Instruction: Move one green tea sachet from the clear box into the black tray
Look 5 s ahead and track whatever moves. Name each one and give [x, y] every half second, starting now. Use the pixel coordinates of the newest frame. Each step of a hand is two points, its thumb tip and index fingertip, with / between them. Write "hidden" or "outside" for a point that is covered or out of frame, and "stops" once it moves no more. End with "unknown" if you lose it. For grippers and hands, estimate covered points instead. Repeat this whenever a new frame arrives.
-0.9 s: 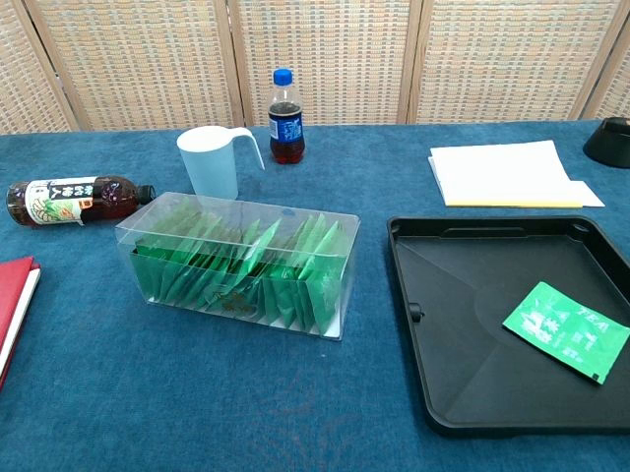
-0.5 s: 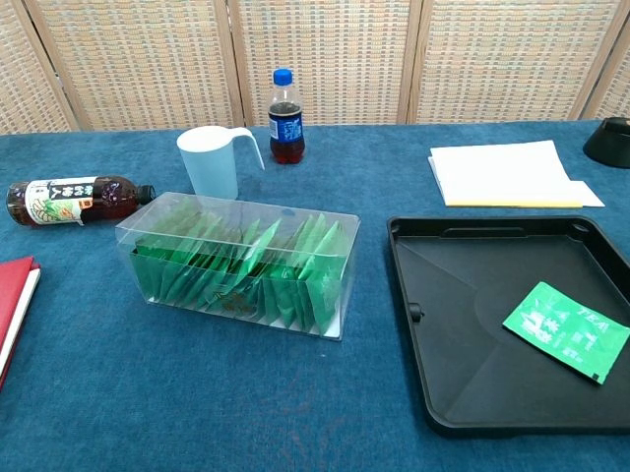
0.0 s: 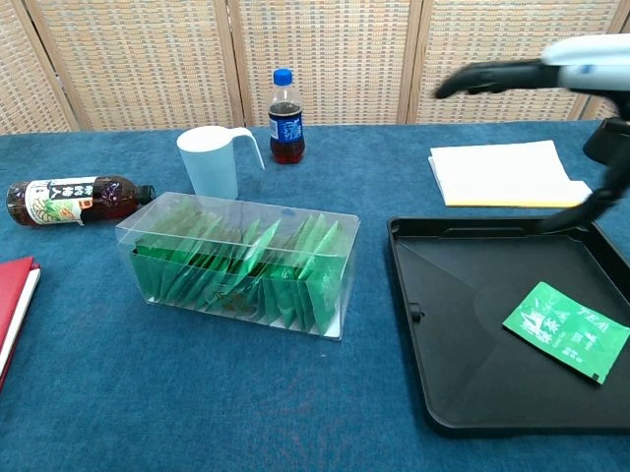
clear plastic box with hinged lid: [239, 264] [239, 264] [239, 264] [236, 260] [236, 234] stops
five-fingered robot hand: [538, 228]/[437, 95] [353, 270]/[243, 147] [293, 276]/[210, 172] [289, 251]/[245, 198] [291, 180]/[263, 141] [315, 118]/[299, 83] [283, 165]/[251, 126] [264, 227]/[229, 196] [252, 243]/[220, 214] [238, 252]/[211, 224] [236, 247]/[208, 219]

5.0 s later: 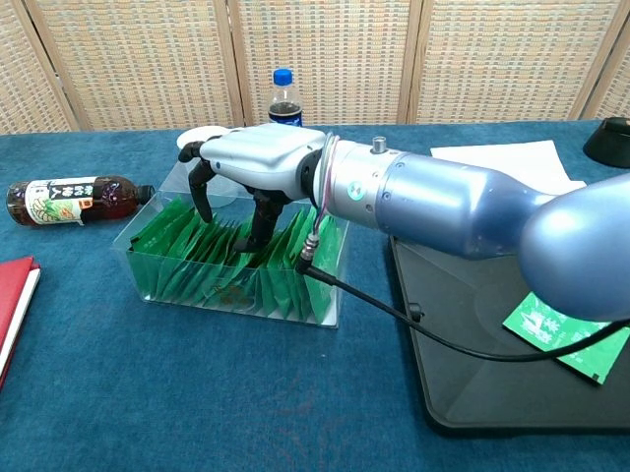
green tea sachet: [239, 258] [241, 259] [243, 259] [234, 256] [227, 251] [230, 245] [231, 242] [234, 234] [238, 178] [411, 97] [546, 228]
five-fingered robot hand: [236, 247]/[208, 219] [246, 262]/[217, 236] [251, 263]/[225, 237] [246, 253]/[223, 227] [238, 243]/[220, 222] [241, 238]/[229, 225] [237, 229]/[228, 221] [235, 217]/[228, 210] [240, 153]/[232, 143] [418, 72]/[408, 62] [571, 190]/[545, 163]

